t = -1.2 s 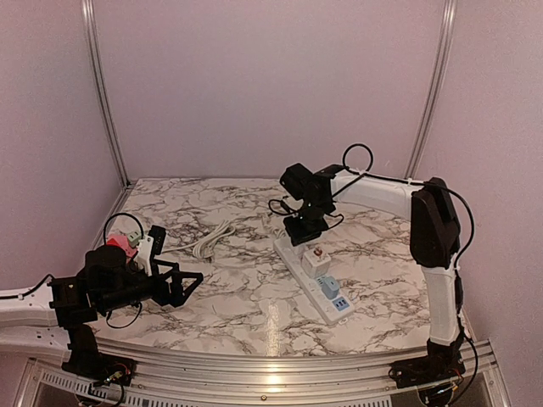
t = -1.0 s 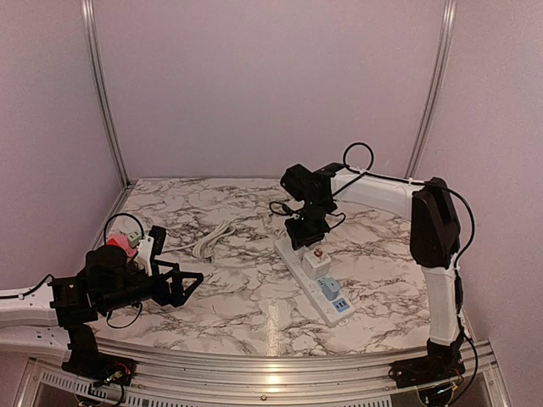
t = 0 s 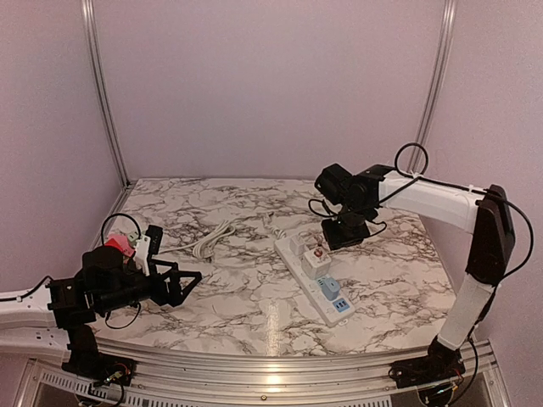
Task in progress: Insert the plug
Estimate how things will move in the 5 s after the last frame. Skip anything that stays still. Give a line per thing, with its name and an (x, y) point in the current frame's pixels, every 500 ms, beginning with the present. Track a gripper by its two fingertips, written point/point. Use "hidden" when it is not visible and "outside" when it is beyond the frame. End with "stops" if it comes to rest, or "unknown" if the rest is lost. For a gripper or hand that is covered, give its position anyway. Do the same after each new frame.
long white power strip: (313, 279) (313, 279) (299, 282) (256, 285) (225, 285) (222, 283) (215, 283) (207, 282) (199, 282) (185, 278) (176, 275)
small white charger plug: (298, 244) (298, 244) (289, 246) hidden hidden (241, 247) (232, 246) (224, 246) (215, 245) hidden hidden
white cube adapter: (316, 263) (316, 263) (301, 266) (260, 269) (230, 269) (227, 268) (219, 267) (210, 266) (202, 266) (187, 262) (178, 259)
blue plug adapter: (330, 287) (330, 287) (311, 292) (253, 295) (212, 294) hidden hidden hidden (182, 292) (171, 288) (162, 285)
bundled white cable: (212, 240) (212, 240) (212, 240) (212, 240) (212, 240) (212, 240) (211, 238) (210, 237) (209, 235) (196, 230) (186, 225)
robot's left gripper: (177, 266)/(200, 276) (176, 266)/(198, 275) (172, 266)/(194, 275) (176, 273)/(199, 281) (179, 278)/(203, 286) (196, 271)/(224, 283) (211, 261)/(240, 275) (212, 261)/(234, 273) (195, 263)/(214, 270) (168, 257)/(187, 261) (154, 256)/(185, 259)
robot's right gripper: (332, 247)/(342, 245) (349, 265)/(358, 264) (324, 272)/(332, 270) (282, 286)/(289, 283) (246, 286)/(253, 283) (297, 262)/(306, 261) (326, 272)/(335, 272) (327, 279)/(336, 279) (324, 281)/(333, 281) (320, 284)/(329, 284) (319, 285)/(330, 285)

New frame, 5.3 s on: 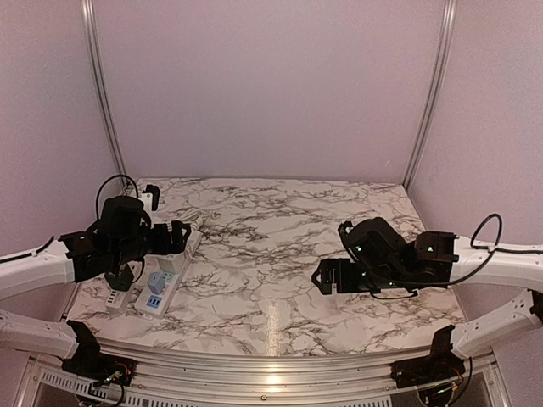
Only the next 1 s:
robot's left gripper: (159, 231)/(190, 230) (137, 219)/(165, 224) (131, 229)/(162, 235)
robot's right gripper: (313, 278)/(347, 277) (364, 235)/(393, 239) (382, 205)/(416, 207)

